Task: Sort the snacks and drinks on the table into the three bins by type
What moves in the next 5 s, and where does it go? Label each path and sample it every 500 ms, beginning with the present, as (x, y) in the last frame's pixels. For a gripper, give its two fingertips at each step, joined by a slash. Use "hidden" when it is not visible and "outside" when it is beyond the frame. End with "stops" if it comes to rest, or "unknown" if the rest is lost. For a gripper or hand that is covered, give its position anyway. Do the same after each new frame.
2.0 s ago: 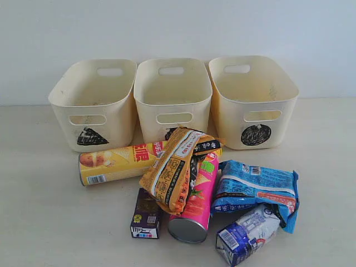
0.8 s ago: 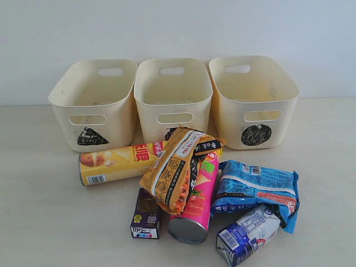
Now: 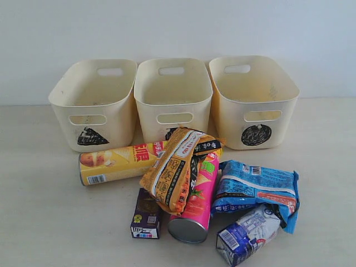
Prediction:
orange snack bag: (177, 168) (177, 168) (177, 168) (177, 168) (174, 168) (174, 123) (238, 49) (273, 45) (263, 78) (258, 97) (258, 97)
robot's right gripper: outside (253, 117)/(257, 118) (191, 134)/(230, 153) (162, 138)/(200, 153) (170, 146)/(184, 151) (166, 108)/(173, 110) outside (267, 9)/(273, 11) (241, 46)/(253, 51) (244, 24)/(268, 37) (291, 43)/(292, 43)

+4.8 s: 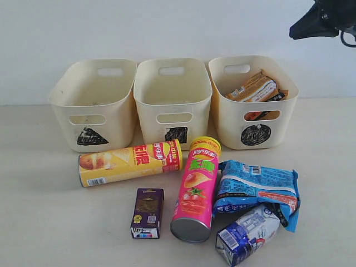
blue snack bag: (257, 191) (257, 191) (257, 191) (257, 191) (257, 191) (257, 191) (247, 186) (253, 180) (261, 162) (281, 50) (264, 59)
pink chip can: (197, 191) (197, 191) (197, 191) (197, 191) (197, 191) (197, 191) (187, 188) (189, 188) (198, 188) stops
yellow chip can: (130, 163) (130, 163) (130, 163) (130, 163) (130, 163) (130, 163) (121, 162) (117, 161) stops
robot's right gripper: (288, 34)/(289, 34) (299, 82)/(299, 82) (330, 135)/(330, 135) (314, 181)/(316, 186) (299, 178)/(313, 212) (274, 174)/(287, 205) (254, 174)/(260, 186) (268, 173)/(268, 174) (270, 144)/(271, 144) (293, 29)/(294, 30) (283, 33)/(283, 33)

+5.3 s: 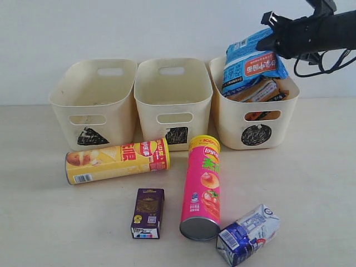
blue snack bag: (253, 65) (250, 77) (248, 87) stops
robot's right gripper: (258, 46)/(258, 46) (246, 48)/(264, 61) (275, 50)/(279, 51) (309, 81)/(309, 81) outside outside outside outside outside (323, 185)/(323, 185) (238, 238)/(284, 211)

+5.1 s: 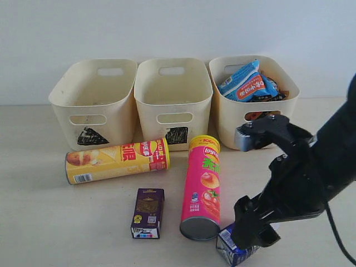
blue and white milk carton: (248, 234) (247, 234) (247, 234) (252, 220) (217, 144) (183, 67) (176, 68) (176, 75) (179, 125) stops
pink chip can: (201, 188) (199, 188) (197, 188) (200, 189) (210, 189) (220, 190) (212, 189) (205, 189) (208, 189) (214, 190) (212, 189)
robot's right gripper: (236, 244)/(281, 214) (228, 249)/(269, 219) (225, 249)/(266, 225) (232, 233)/(271, 205) (215, 113)/(261, 91) (166, 74)/(205, 59) (163, 86)/(198, 71) (162, 81)/(197, 67) (162, 73)/(200, 60) (199, 58)/(200, 58) (269, 100)/(271, 100)

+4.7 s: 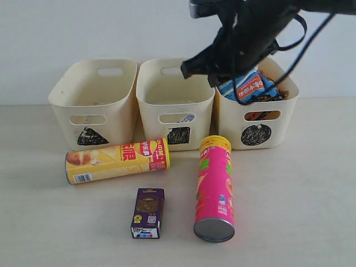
robot's left gripper: outside outside outside outside outside outside outside outside (24, 134)/(25, 134) (92, 197)/(126, 208) (120, 200)/(165, 205)
robot's right gripper: (212, 81)/(213, 81) (334, 109)/(335, 109) outside outside outside outside outside stops

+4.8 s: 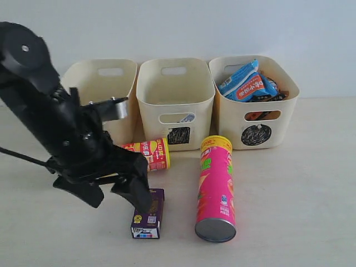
purple drink carton: (147, 213) (144, 212) (140, 210) (113, 132) (96, 66) (143, 58) (167, 78) (178, 99) (178, 99) (178, 99) hidden
robot's left gripper: (103, 204)/(148, 210) (126, 208)/(168, 212) (134, 213)/(156, 215) (107, 132)/(130, 135) (88, 61)/(110, 61) (144, 52)/(163, 50) (163, 68)/(187, 67) (164, 67)/(195, 66) (170, 79)/(172, 79) (174, 129)/(177, 130) (188, 164)/(233, 169)

